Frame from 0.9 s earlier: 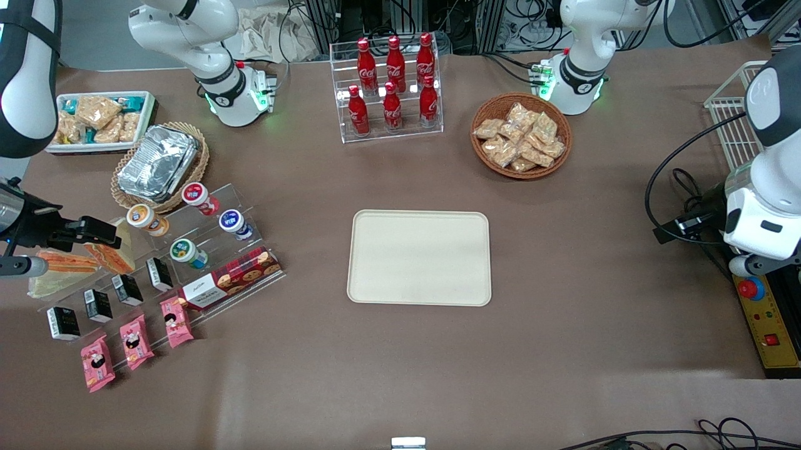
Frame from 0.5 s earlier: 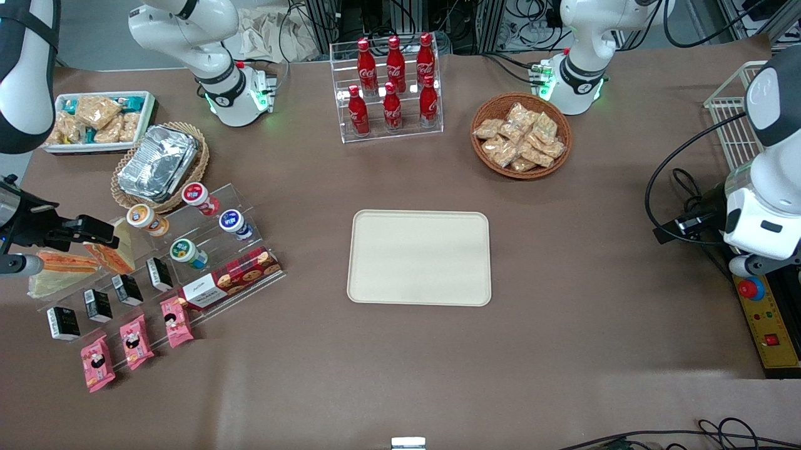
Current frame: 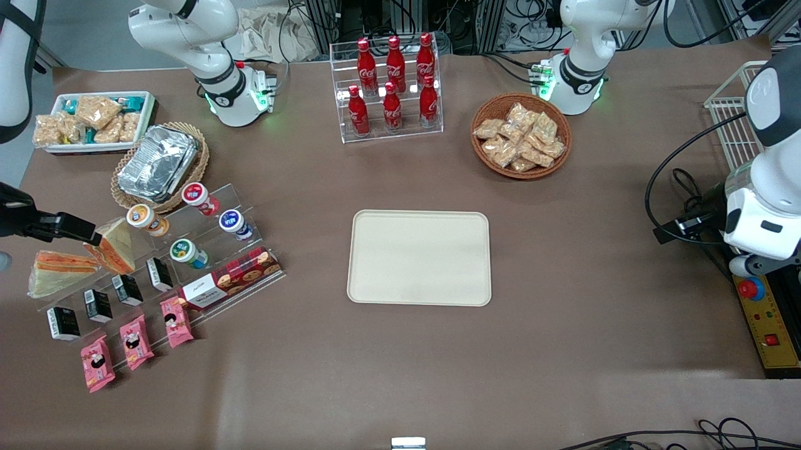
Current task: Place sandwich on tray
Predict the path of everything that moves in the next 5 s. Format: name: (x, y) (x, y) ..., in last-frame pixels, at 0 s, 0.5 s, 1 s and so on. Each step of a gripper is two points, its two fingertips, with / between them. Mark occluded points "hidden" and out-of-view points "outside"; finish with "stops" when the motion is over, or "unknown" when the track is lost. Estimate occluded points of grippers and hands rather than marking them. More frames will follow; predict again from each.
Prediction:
wrapped triangular sandwich: (60, 271) (60, 271) (60, 271) (60, 271) (60, 271) (60, 271) (56, 274) (51, 279) (37, 288) (69, 293) (208, 280)
gripper: (55, 238)/(98, 241) (26, 228)/(63, 243) outside/(23, 253) outside/(1, 266) (10, 252)/(22, 281) (28, 258)/(39, 287) (43, 258)/(53, 283) (48, 266)/(53, 280) (26, 279)/(32, 289) (53, 281)/(65, 285) (190, 264)/(209, 260)

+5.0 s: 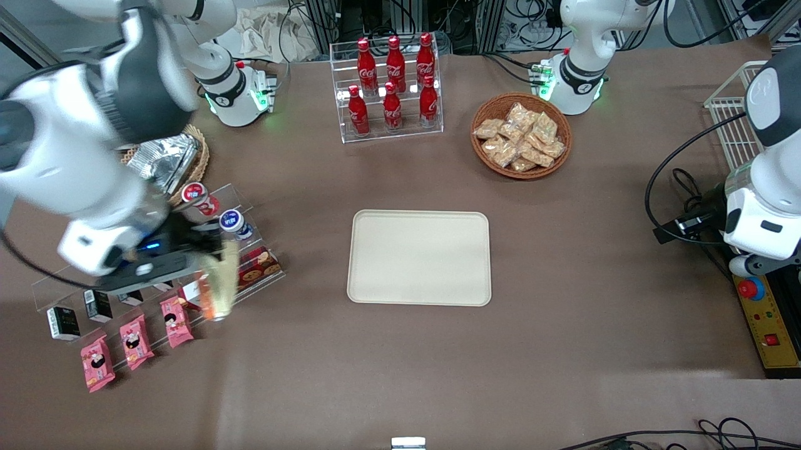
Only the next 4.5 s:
wrapped triangular sandwich: (219, 279) (315, 268) (375, 262) (402, 257) (400, 265) (397, 266) stops
gripper: (199, 263)/(217, 258) (296, 246)/(312, 236) (366, 248)/(374, 234) (390, 254)/(395, 238) (389, 266)/(392, 250) (383, 277)/(388, 253) (391, 270)/(400, 237) (331, 298)/(352, 262) (257, 323)/(286, 288) (177, 307)/(213, 279)

